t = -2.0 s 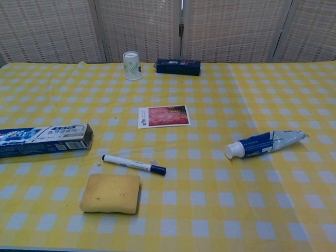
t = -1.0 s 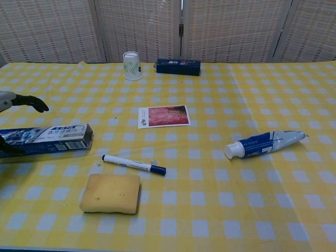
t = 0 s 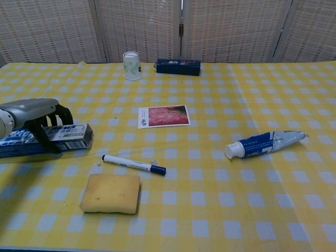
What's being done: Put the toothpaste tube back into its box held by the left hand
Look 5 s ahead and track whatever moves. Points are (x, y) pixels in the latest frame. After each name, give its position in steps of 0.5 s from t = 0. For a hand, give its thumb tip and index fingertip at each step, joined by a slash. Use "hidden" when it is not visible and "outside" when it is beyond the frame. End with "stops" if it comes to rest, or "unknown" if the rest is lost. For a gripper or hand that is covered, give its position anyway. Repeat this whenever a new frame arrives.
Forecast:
blue toothpaste box: (38, 141) (39, 143) (43, 146) (36, 147) (37, 150) (37, 151) (38, 149) (29, 139) (15, 130) (6, 124) (1, 121)
blue and white toothpaste tube: (265, 144) (265, 144) (265, 144) (265, 144) (265, 144) (265, 144) (265, 144) (265, 144) (265, 144) (264, 142) (262, 131)
left robot hand: (60, 152)/(70, 128) (65, 153)/(69, 122) (69, 156)/(75, 123) (60, 160)/(66, 127) (63, 162)/(68, 128) (63, 163)/(70, 132) (64, 162)/(72, 129) (55, 154)/(62, 118) (41, 146)/(47, 108) (32, 142)/(36, 101) (23, 138)/(26, 97)
right robot hand: outside outside outside outside outside outside (335, 129)/(327, 80) (298, 138)/(262, 99) (265, 150)/(238, 127) (252, 153)/(233, 135) (247, 137)/(237, 121)

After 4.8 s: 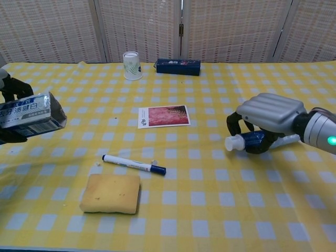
blue toothpaste box: (1, 121) (0, 120) (0, 121) (0, 126) (9, 131) (37, 143) (80, 133) (101, 129) (102, 126) (98, 121) (92, 114)
blue and white toothpaste tube: (262, 141) (262, 118) (263, 95) (256, 73) (241, 49) (212, 29) (185, 12) (165, 3) (150, 3) (141, 2) (135, 0)
left robot hand: (27, 140)/(31, 99) (17, 137)/(19, 95) (14, 137)/(16, 96) (16, 140)/(17, 99) (31, 141)/(31, 100) (64, 144)/(58, 100) (103, 134)/(95, 89) (122, 127)/(112, 81) (122, 125)/(111, 77) (118, 119)/(109, 72) (115, 109)/(106, 64)
right robot hand: (246, 150)/(234, 135) (249, 118)/(241, 99) (259, 87)/(253, 71) (256, 56)/(252, 41) (244, 24)/(241, 10) (222, 0)/(219, 0) outside outside outside outside outside

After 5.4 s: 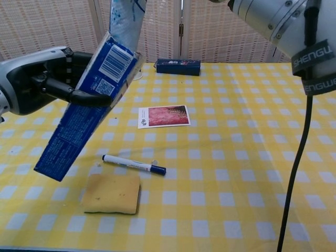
blue toothpaste box: (88, 109) (89, 98) (88, 93) (85, 90) (83, 81) (70, 75) (66, 74) (66, 76) (74, 88) (86, 95) (96, 94)
blue and white toothpaste tube: (131, 0) (126, 0) (121, 17) (117, 35) (112, 25) (100, 21) (96, 20) (96, 24) (103, 40) (117, 50) hidden
left robot hand: (112, 101)/(101, 58) (110, 89)/(99, 48) (109, 83)/(97, 43) (107, 79)/(96, 41) (102, 70)/(91, 32) (90, 65)/(77, 27) (86, 63)/(73, 25) (86, 65)/(74, 26) (93, 76)/(83, 39) (107, 85)/(97, 46) (113, 84)/(100, 43)
right robot hand: outside (133, 0)/(139, 0) (128, 2)/(134, 0) (124, 4)/(129, 0) (124, 1)/(127, 0) (161, 0)/(143, 0) (190, 38)/(161, 3) (210, 68)/(175, 5) (212, 46)/(172, 0) (200, 64)/(154, 0) (188, 83)/(139, 23)

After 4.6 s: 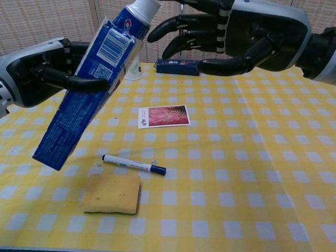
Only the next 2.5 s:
blue toothpaste box: (88, 96) (98, 94) (86, 93) (59, 106) (54, 125) (55, 143)
left robot hand: (109, 85)/(99, 47) (113, 84)/(100, 43) (101, 85)/(89, 41) (81, 107)/(75, 65) (78, 131)/(77, 93) (81, 151)/(82, 117)
right robot hand: (197, 66)/(152, 0) (186, 88)/(135, 28) (198, 55)/(150, 0) (276, 70)/(242, 10) outside outside

